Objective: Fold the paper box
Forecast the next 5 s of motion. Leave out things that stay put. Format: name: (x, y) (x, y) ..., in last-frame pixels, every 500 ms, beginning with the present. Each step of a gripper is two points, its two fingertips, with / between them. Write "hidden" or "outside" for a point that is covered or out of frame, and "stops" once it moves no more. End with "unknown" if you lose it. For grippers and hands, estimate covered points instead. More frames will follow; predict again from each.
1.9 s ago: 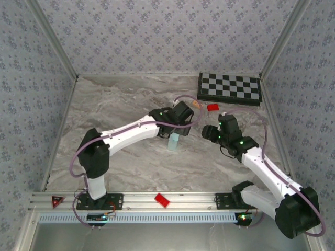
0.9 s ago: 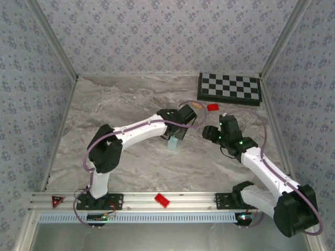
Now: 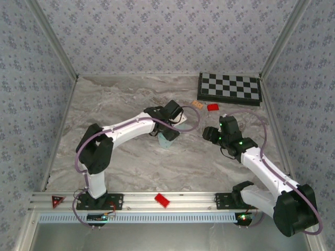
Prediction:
robot's left gripper: (166, 126)/(173, 134) (168, 125)/(172, 136) (169, 126)/(169, 137) (168, 121)/(167, 132) (170, 116)/(168, 132) (170, 115)/(168, 131) (169, 104)/(170, 123) (146, 95)/(160, 106) (139, 120)/(153, 122) (146, 124)/(154, 125) (149, 124)/(156, 124)
robot's right gripper: (206, 132)/(216, 136) (206, 133)/(216, 136) (207, 135)/(217, 138) (208, 135)/(218, 139) (209, 135)/(219, 139) (209, 135)/(219, 139) (207, 130)/(217, 133) (201, 125)/(210, 125) (194, 119)/(201, 118) (192, 119)/(198, 117) (188, 117)/(194, 115)

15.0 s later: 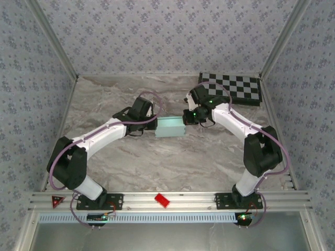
robot's left gripper: (154, 123)/(155, 123) (154, 124)/(155, 124) (153, 125)/(155, 125) (153, 126)/(156, 126) (151, 127)/(156, 127) (151, 125)/(157, 125) (151, 123)/(157, 123) (148, 118)/(155, 118) (149, 117)/(157, 117) (150, 120)/(157, 119) (150, 121)/(158, 120)

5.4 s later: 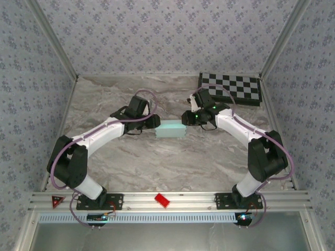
light blue paper box: (171, 129) (171, 129) (171, 129) (171, 129) (171, 129) (172, 129) (172, 129) (172, 129) (171, 127) (164, 120) (159, 120)
robot's left gripper: (150, 123)/(157, 122) (150, 125)/(157, 123) (150, 127)/(157, 125) (150, 127)/(157, 126) (144, 120)/(157, 120) (150, 111)/(164, 119) (164, 114)/(170, 129) (167, 119)/(170, 132) (169, 125)/(170, 132) (161, 116)/(164, 124) (155, 115)/(158, 122)
robot's right gripper: (184, 121)/(189, 121) (184, 122)/(188, 122) (184, 123)/(188, 122) (183, 121)/(188, 121) (187, 119)/(193, 119) (203, 132)/(210, 132) (210, 137)/(217, 138) stops

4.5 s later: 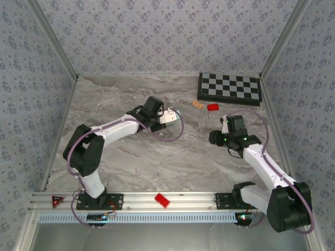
robot's left gripper: (161, 116)/(163, 123) (155, 115)/(158, 122) (157, 118)/(161, 127) (158, 118)/(164, 133) (156, 112)/(166, 127) (130, 108)/(147, 116) (98, 115)/(118, 115) (89, 127)/(108, 126) (98, 123)/(116, 123) (100, 121)/(117, 122) (95, 121)/(113, 119)
robot's right gripper: (212, 137)/(219, 138) (212, 137)/(219, 138) (212, 137)/(219, 138) (212, 137)/(220, 138) (213, 136)/(220, 137) (218, 135)/(227, 137) (228, 128)/(237, 132) (232, 124)/(242, 127) (228, 120)/(239, 121) (226, 118)/(238, 119) (222, 119)/(239, 119)

